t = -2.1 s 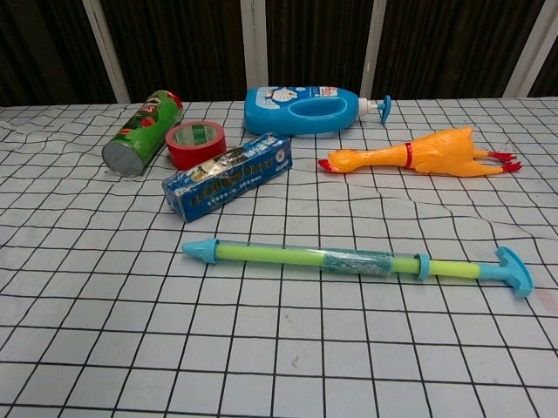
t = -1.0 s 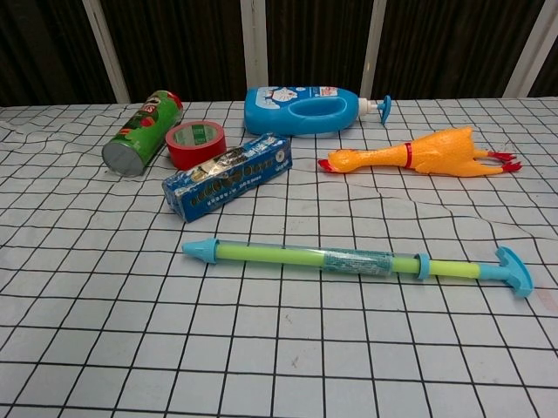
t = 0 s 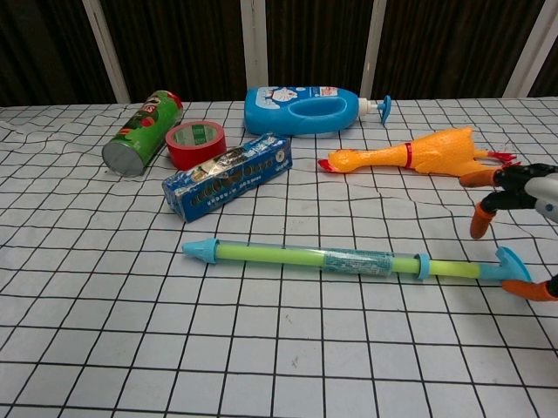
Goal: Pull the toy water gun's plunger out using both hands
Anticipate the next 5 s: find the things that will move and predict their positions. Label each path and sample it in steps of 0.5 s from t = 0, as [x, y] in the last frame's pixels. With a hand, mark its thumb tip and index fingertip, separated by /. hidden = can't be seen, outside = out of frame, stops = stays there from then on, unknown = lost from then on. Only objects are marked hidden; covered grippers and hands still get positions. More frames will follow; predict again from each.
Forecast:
green and blue toy water gun: [356, 261] [356, 261] [356, 261] [356, 262] [357, 262] [350, 253] [348, 245] [345, 244] [345, 242] [347, 241] [353, 241]
left robot hand: outside outside outside outside outside outside outside [44, 226]/[82, 159] [134, 263]/[161, 211] [176, 268]/[190, 231] [204, 271]/[213, 238]
right robot hand: [504, 285]/[476, 236] [472, 293]/[451, 252] [466, 289]/[452, 258] [467, 280]/[456, 261] [475, 281]/[464, 262] [472, 262]/[462, 245] [472, 246]/[461, 230] [468, 241]/[458, 226] [468, 237]/[458, 222] [470, 236]/[460, 220] [476, 235]/[465, 220]

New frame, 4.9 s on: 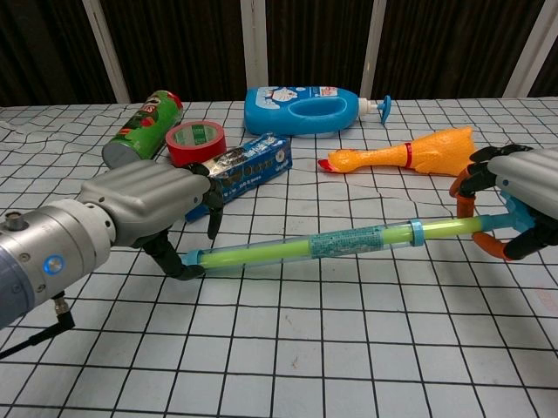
green and blue toy water gun: [352, 241] [356, 242] [357, 243] [360, 237] [361, 218] [354, 197] [350, 192] [342, 189] [331, 191] [327, 194] [326, 197]
left robot hand: [202, 271]/[212, 238] [209, 274]/[219, 240] [213, 274]/[220, 247] [217, 268]/[220, 246] [212, 245]/[215, 223] [194, 214]/[198, 190] [169, 204]/[175, 182] [140, 202]/[146, 180] [108, 205]/[115, 183] [90, 207]/[98, 186] [84, 209]/[92, 189]
right robot hand: [476, 235]/[465, 219] [478, 236]/[467, 221] [479, 238]/[469, 222] [483, 232]/[474, 216] [493, 216]/[485, 199] [505, 202]/[502, 183] [518, 202]/[517, 183] [537, 200]/[536, 180] [550, 200]/[548, 179] [556, 203]/[556, 183] [556, 206]/[556, 187]

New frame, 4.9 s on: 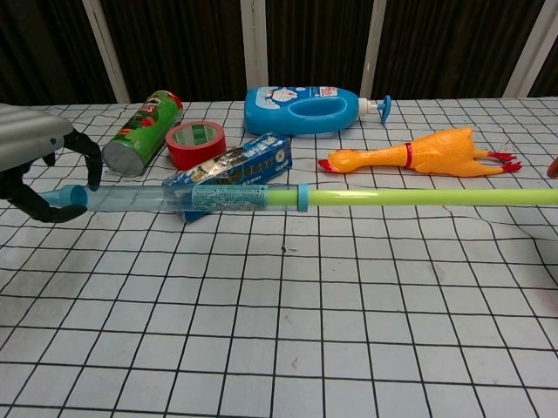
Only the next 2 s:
green and blue toy water gun: [327, 197] [323, 199] [323, 211] [318, 257] [318, 257]
left robot hand: [85, 209]/[93, 189] [78, 210]/[87, 190] [79, 226]/[92, 199] [66, 249]/[106, 176] [0, 213]/[44, 128]
right robot hand: [556, 206]/[556, 186] [556, 208]/[556, 188] [556, 218]/[541, 186] [556, 235]/[550, 162] outside

